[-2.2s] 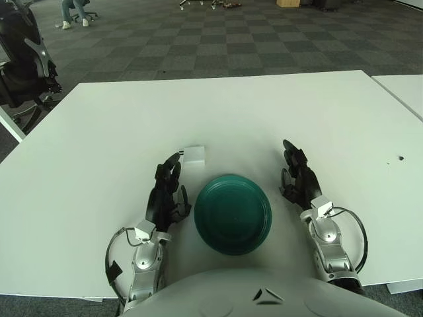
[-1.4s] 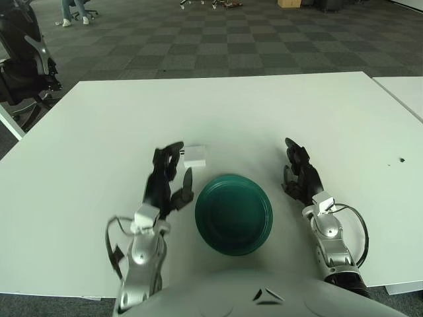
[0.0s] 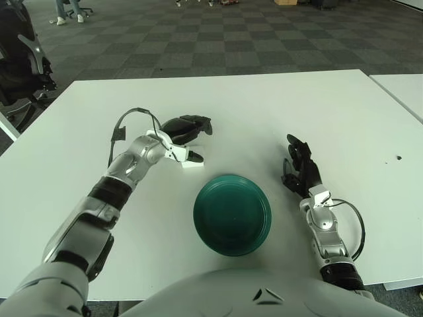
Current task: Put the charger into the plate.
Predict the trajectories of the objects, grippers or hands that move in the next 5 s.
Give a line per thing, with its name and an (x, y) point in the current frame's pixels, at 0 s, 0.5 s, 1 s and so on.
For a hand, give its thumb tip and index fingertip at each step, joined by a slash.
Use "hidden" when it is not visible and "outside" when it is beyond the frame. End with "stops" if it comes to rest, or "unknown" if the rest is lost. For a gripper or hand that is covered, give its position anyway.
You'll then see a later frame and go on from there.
left robot hand: (202, 160)/(210, 133) (201, 158)/(208, 137) (202, 155)/(206, 136) (201, 154)/(203, 135) (201, 157)/(205, 138) (197, 160)/(207, 138) (195, 163)/(208, 138) (195, 166)/(209, 139) (194, 168)/(210, 141) (196, 167)/(209, 141) (198, 165)/(208, 142)

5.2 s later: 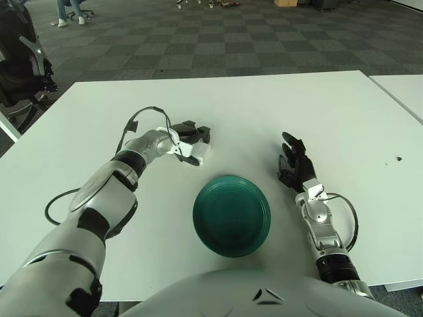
white charger: (197, 153) (199, 149) (202, 146) (205, 150) (209, 154) (214, 160) (225, 179) (231, 203) (235, 217) stops
left robot hand: (198, 164)/(208, 143) (199, 161)/(210, 141) (200, 158)/(211, 139) (201, 161)/(217, 143) (203, 164)/(223, 147) (206, 169)/(230, 154) (215, 185)/(244, 173) (218, 201)/(252, 200) (221, 210)/(257, 216) (223, 213)/(257, 216) (221, 217)/(255, 211)
right robot hand: (280, 155)/(283, 132) (281, 154)/(283, 132) (281, 154)/(284, 132) (281, 154)/(284, 132) (282, 153)/(284, 132) (282, 153)/(284, 131) (282, 154)/(283, 132) (281, 156)/(282, 134) (277, 162)/(277, 140) (275, 164)/(273, 143) (274, 163)/(272, 141)

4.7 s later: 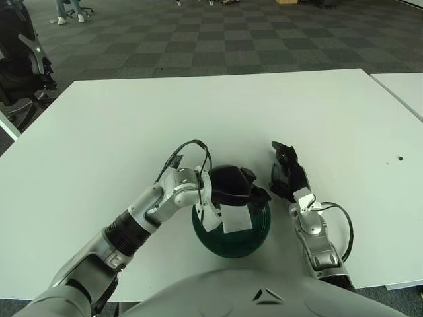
left robot hand: (223, 213)/(256, 213) (219, 219)/(255, 209) (214, 226)/(254, 206) (211, 230)/(253, 197) (213, 220)/(250, 164) (211, 200)/(233, 131) (192, 167)/(182, 126) (176, 176)/(166, 150) (175, 177)/(162, 150) (173, 176)/(159, 148) (171, 175)/(157, 146)
right robot hand: (274, 164)/(272, 142) (275, 162)/(273, 141) (275, 161)/(273, 140) (275, 160)/(273, 139) (276, 158)/(274, 138) (276, 156)/(274, 136) (275, 156)/(273, 136) (276, 157)/(274, 137) (278, 158)/(275, 137) (282, 161)/(279, 138) (287, 164)/(283, 139)

